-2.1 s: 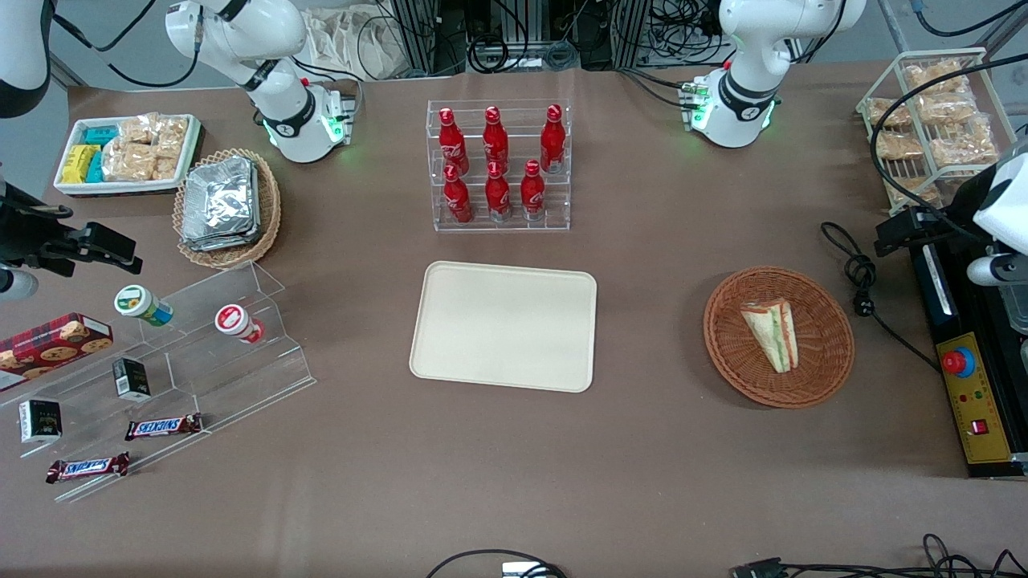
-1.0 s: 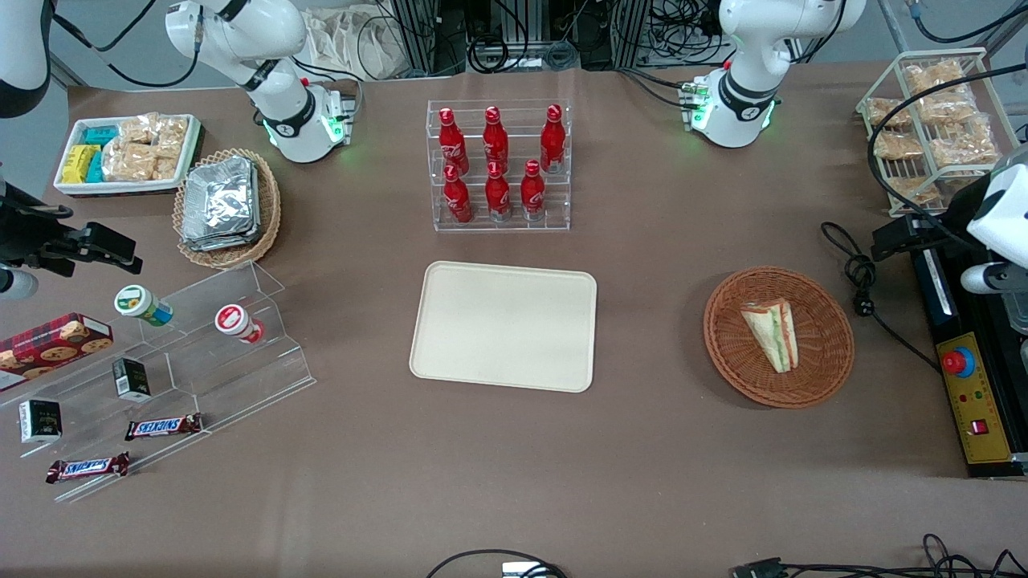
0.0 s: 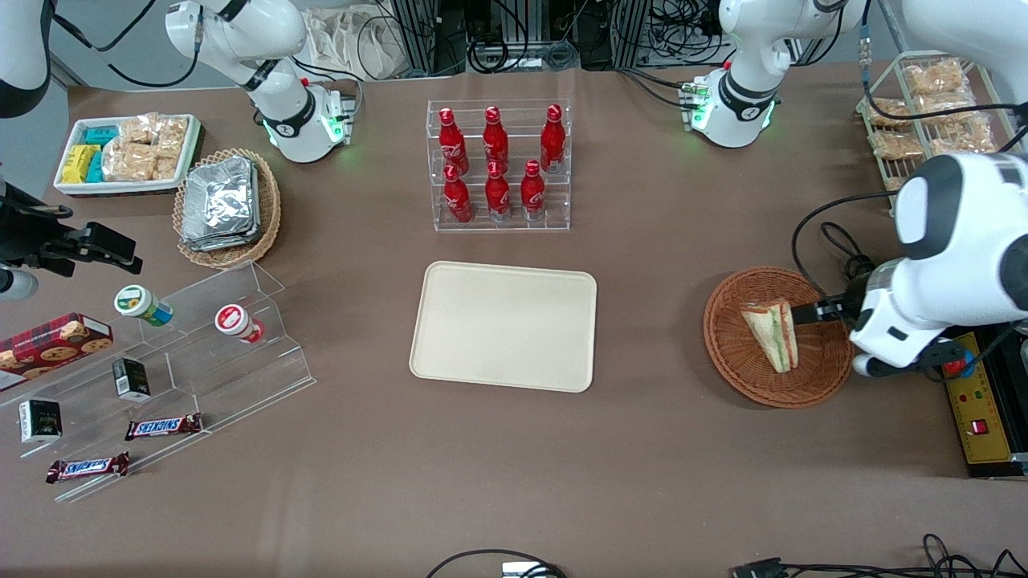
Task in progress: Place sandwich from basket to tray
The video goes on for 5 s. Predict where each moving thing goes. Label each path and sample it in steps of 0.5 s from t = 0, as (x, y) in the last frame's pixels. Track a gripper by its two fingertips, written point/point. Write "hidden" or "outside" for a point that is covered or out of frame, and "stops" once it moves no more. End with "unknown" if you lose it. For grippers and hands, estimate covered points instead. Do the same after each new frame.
wrapped triangular sandwich: (773, 334) (773, 334) (773, 334) (773, 334) (773, 334) (773, 334) (776, 333) (789, 328) (777, 327) (720, 332) hidden
gripper: (800, 314)/(853, 302) (768, 322)/(817, 308) (765, 327)/(810, 312) (762, 332)/(804, 317) (760, 334)/(801, 318) (759, 331)/(793, 318) (771, 327)/(780, 323) (793, 318)/(802, 316) (773, 316)/(783, 316) (705, 317)/(714, 317) (626, 319)/(635, 319)

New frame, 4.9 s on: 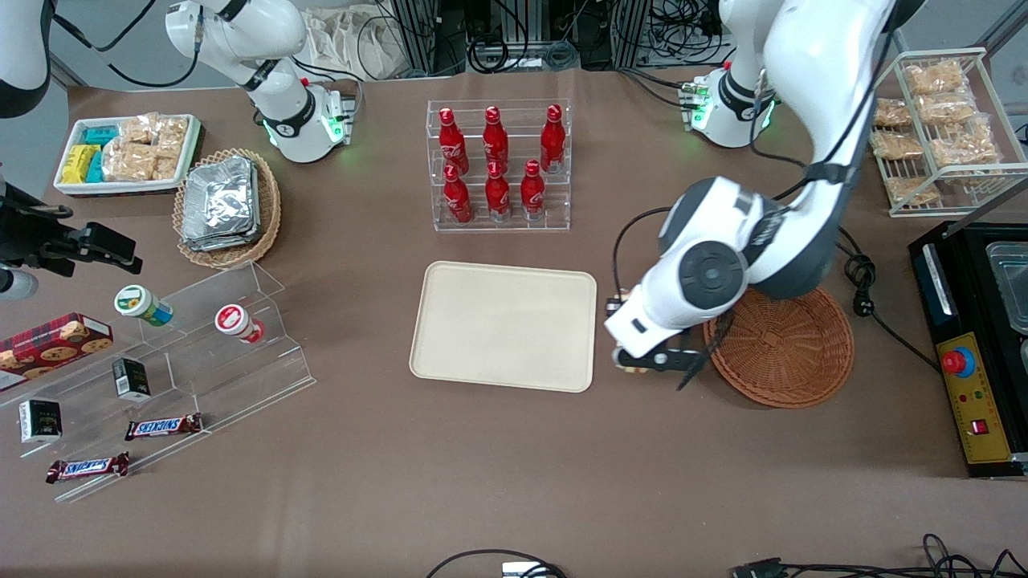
gripper: (632, 318)/(642, 318) (593, 327)/(603, 328) (569, 328)/(578, 329) (567, 331)/(577, 331) (565, 333)/(576, 333) (548, 337)/(587, 338) (560, 331)/(608, 331) (661, 301)/(721, 301) (786, 277)/(855, 279) (808, 272)/(875, 273) (805, 262)/(872, 263)

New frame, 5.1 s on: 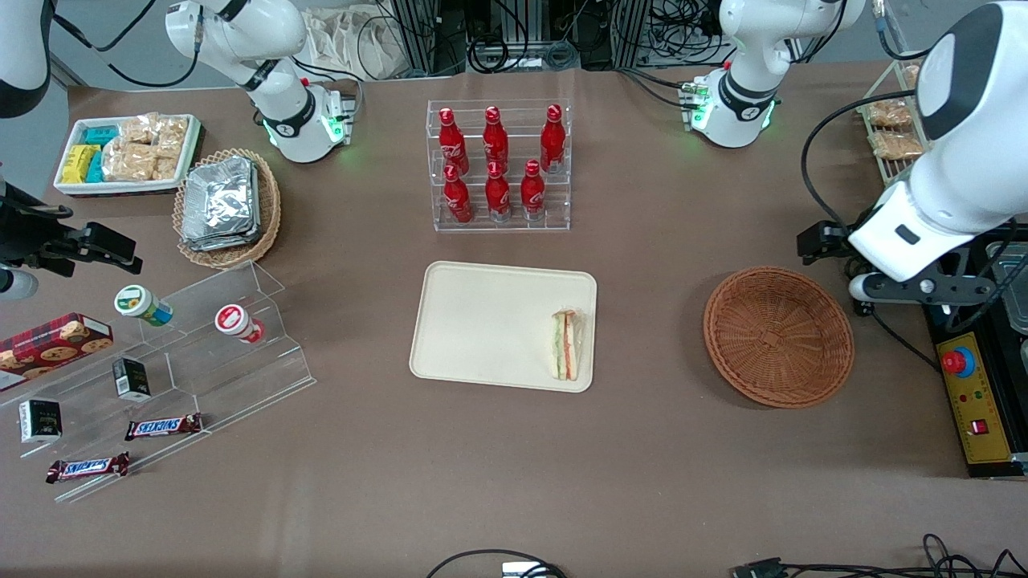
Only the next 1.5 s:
gripper: (810, 258)/(878, 260) (840, 245)/(906, 250) (847, 226)/(914, 231) (850, 226)/(917, 231)

